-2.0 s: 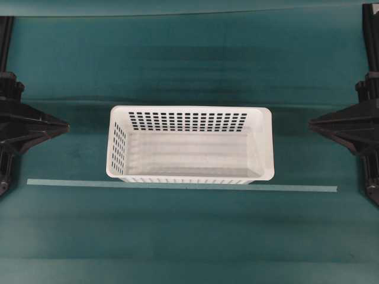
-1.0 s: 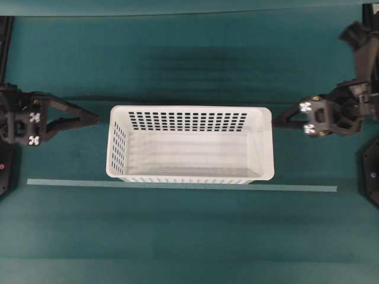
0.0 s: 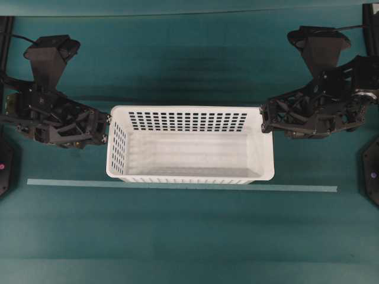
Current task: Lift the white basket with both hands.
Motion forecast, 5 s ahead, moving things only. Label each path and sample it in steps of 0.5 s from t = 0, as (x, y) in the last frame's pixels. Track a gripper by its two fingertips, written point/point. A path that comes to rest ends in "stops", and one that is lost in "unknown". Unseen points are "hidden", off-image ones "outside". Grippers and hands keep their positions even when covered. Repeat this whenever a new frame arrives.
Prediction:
white perforated plastic basket: (190, 144) (190, 144) (190, 144) (190, 144) (190, 144) (190, 144) (190, 144) (189, 145) (188, 144) (192, 131) (196, 115)
robot's left gripper: (104, 138)/(104, 138) (101, 139)/(107, 140) (89, 139)/(122, 142) (95, 140)/(128, 140) (105, 148)/(137, 149) (115, 151)/(146, 153) (117, 152)/(147, 153) (129, 152)/(131, 153) (130, 153)/(132, 153) (131, 144)/(133, 144) (133, 122)/(135, 122)
robot's right gripper: (284, 131)/(284, 131) (277, 130)/(278, 130) (254, 131)/(282, 129) (247, 135)/(287, 137) (240, 147)/(279, 147) (234, 151)/(270, 153) (235, 150)/(269, 153) (244, 153)/(252, 154) (244, 152)/(252, 153) (249, 143)/(257, 144) (268, 132)/(277, 134)

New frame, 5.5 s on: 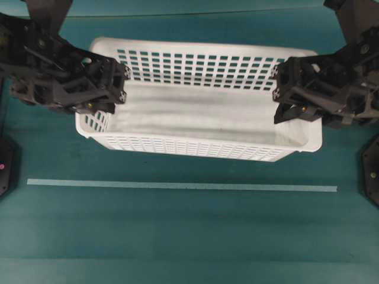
white perforated plastic basket: (200, 99) (201, 84) (203, 75) (207, 69) (209, 65) (202, 81) (194, 104) (194, 117) (192, 129) (191, 140) (190, 145)
robot's left gripper: (118, 101)/(120, 101) (105, 84)/(107, 84) (108, 72)/(111, 72) (110, 72)/(112, 72) (100, 78)/(103, 78) (108, 93)/(110, 93) (111, 114)/(113, 114) (121, 126)/(123, 126) (122, 138)/(123, 138) (124, 145)/(125, 145) (125, 151)/(127, 151)
robot's right gripper: (273, 118)/(282, 120) (286, 105)/(296, 107) (298, 93)/(309, 95) (305, 86)/(317, 87) (301, 88)/(313, 88) (291, 111)/(302, 110) (271, 129)/(281, 128) (266, 141)/(275, 140) (260, 148)/(269, 148) (253, 160)/(261, 159) (250, 163)/(258, 162)

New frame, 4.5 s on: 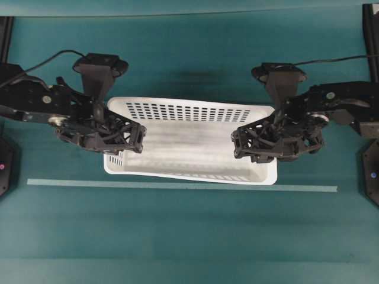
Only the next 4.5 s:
white perforated plastic basket: (191, 141) (190, 146) stops
robot's left gripper: (124, 145)/(126, 145) (126, 152)/(127, 152) (126, 156)/(128, 156) (127, 157)/(128, 158) (130, 158)/(131, 158) (133, 158)/(134, 158) (129, 155)/(149, 160) (123, 153)/(157, 162) (117, 145)/(151, 152) (104, 136)/(136, 146)
robot's right gripper: (252, 160)/(260, 159) (250, 163)/(258, 162) (250, 166)/(258, 165) (248, 167)/(256, 166) (249, 166)/(257, 165) (249, 164)/(257, 163) (233, 164)/(267, 157) (236, 154)/(269, 147) (245, 149)/(279, 143) (253, 132)/(287, 129)

